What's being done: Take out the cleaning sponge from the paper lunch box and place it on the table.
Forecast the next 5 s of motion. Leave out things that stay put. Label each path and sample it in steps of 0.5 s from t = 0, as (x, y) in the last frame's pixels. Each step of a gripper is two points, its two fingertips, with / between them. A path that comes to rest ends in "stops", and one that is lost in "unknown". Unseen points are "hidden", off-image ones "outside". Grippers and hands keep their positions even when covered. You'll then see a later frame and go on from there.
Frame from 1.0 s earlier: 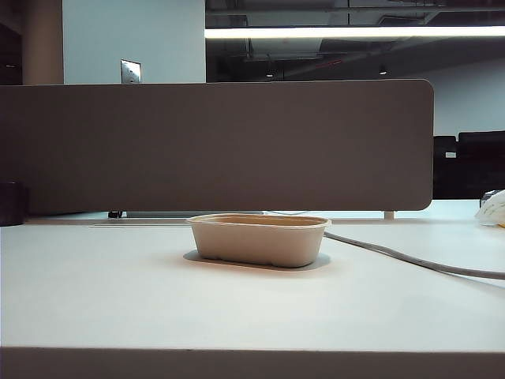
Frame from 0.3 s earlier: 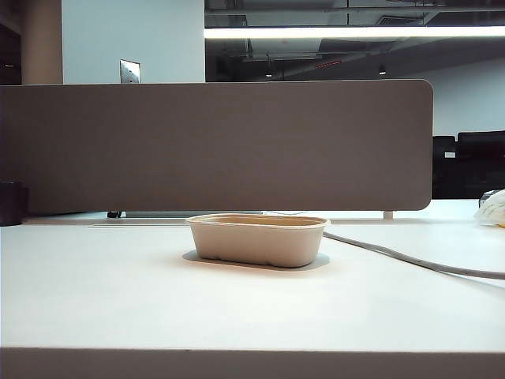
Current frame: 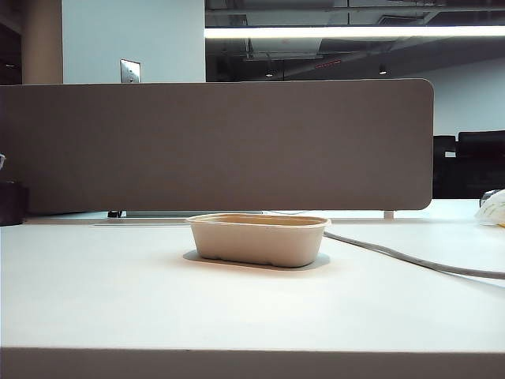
yellow and green sponge: hidden hidden hidden hidden hidden (256, 226) (285, 160) (365, 220) (368, 272) (365, 282) (365, 282)
robot's right gripper: outside outside (302, 95)/(328, 116) (236, 198)/(263, 201) (236, 237)/(263, 236) (246, 232)/(248, 232) (285, 155)/(288, 156) (368, 211)/(370, 211) (348, 223)/(397, 226) (370, 148)/(373, 149) outside

